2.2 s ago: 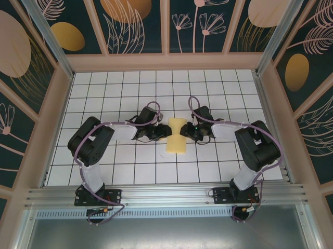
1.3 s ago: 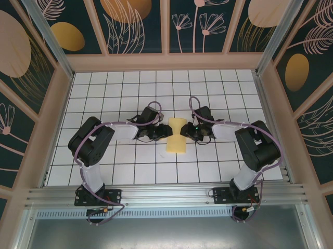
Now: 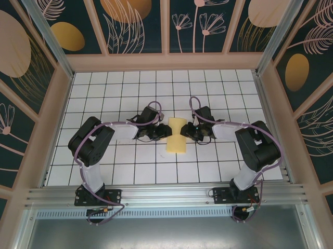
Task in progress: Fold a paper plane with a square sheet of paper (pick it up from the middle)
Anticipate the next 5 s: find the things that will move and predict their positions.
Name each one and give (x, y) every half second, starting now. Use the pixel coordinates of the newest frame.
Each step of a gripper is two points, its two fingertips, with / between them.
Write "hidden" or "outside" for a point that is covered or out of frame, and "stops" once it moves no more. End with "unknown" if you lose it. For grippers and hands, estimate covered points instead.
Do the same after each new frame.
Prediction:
yellow folded paper: (176, 135) (176, 135) (177, 135) (177, 135) (177, 134) (176, 133) (176, 133) (176, 133) (175, 133) (170, 131) (169, 137)
robot's left gripper: (167, 136)/(171, 134) (168, 134)/(172, 132) (171, 129)/(174, 128) (172, 129)/(172, 129) (172, 127)/(172, 127) (171, 128)/(171, 128) (171, 129)/(171, 129) (164, 126)/(169, 124) (150, 123)/(157, 120) (150, 123)/(156, 120) (154, 130)/(155, 130)
robot's right gripper: (182, 133)/(187, 136) (182, 133)/(187, 136) (182, 133)/(187, 136) (183, 131)/(188, 133) (169, 139)/(178, 137) (169, 146)/(177, 141) (174, 144)/(177, 143) (173, 141)/(173, 141) (171, 136)/(171, 136) (171, 131)/(171, 131) (165, 140)/(165, 140)

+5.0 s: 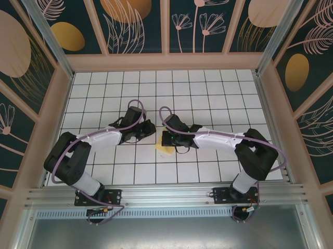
robot's left gripper: (154, 130)/(155, 130) (158, 142)/(158, 142) stops
robot's right gripper: (165, 140)/(165, 140) (163, 140)/(165, 140) (162, 141)/(165, 141) (165, 142)/(165, 142) (169, 141)/(169, 141) (170, 143)/(172, 143) (172, 140)/(174, 140) stops

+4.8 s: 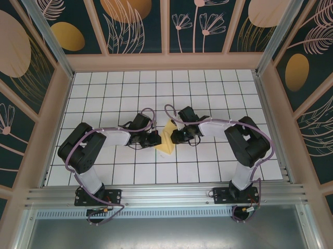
robot's left gripper: (161, 143)/(161, 143) (161, 143)/(161, 143) (160, 137)/(161, 137) (167, 130)/(168, 129) (167, 133)/(168, 133) (166, 138)/(166, 137) stops
robot's right gripper: (173, 141)/(175, 140) (173, 140)/(175, 140) (173, 140)/(175, 140) (173, 140)/(174, 140) (172, 140)/(173, 140) (171, 140)/(173, 140) (170, 136)/(175, 136) (163, 147)/(163, 147) (164, 148)/(165, 148) (165, 150)/(166, 150) (166, 152)/(167, 152)

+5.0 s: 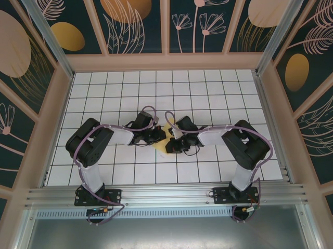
robot's left gripper: (166, 137)/(166, 137) (166, 138)/(166, 137) (166, 138)/(166, 137) (165, 137)/(167, 137) (165, 136)/(168, 134) (165, 137)/(167, 135) (162, 135)/(164, 134) (160, 132)/(163, 130) (155, 128)/(158, 125) (161, 130)/(163, 129) (163, 133)/(165, 132)

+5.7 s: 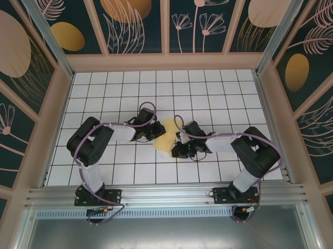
robot's right gripper: (172, 155)/(173, 156) (163, 142)/(164, 142) (168, 149)/(169, 149) (166, 146)/(168, 146) (163, 146)/(165, 146) (167, 152)/(168, 152) (173, 138)/(177, 139) (171, 137)/(177, 140) (169, 136)/(174, 139) (167, 136)/(172, 138) (165, 138)/(169, 140)

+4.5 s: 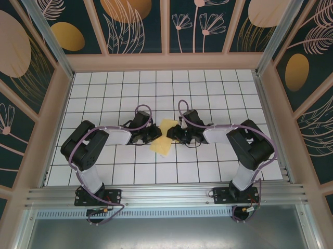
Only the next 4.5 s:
yellow folded paper: (164, 137) (164, 137) (166, 135) (179, 129) (194, 126) (177, 136) (175, 135) (173, 135) stops
robot's left gripper: (160, 135)/(161, 134) (160, 135)/(161, 134) (159, 133)/(162, 132) (148, 122)/(153, 120) (127, 123)/(133, 118) (120, 124)/(126, 119) (140, 128)/(146, 125) (151, 128)/(157, 126) (153, 131)/(158, 128) (162, 130)/(165, 129)
robot's right gripper: (167, 136)/(172, 139) (165, 138)/(169, 139) (168, 140)/(168, 140) (181, 124)/(181, 124) (196, 126)/(197, 126) (165, 140)/(172, 137) (179, 128)/(182, 128) (174, 145)/(175, 145) (167, 147)/(168, 148) (182, 130)/(185, 132)

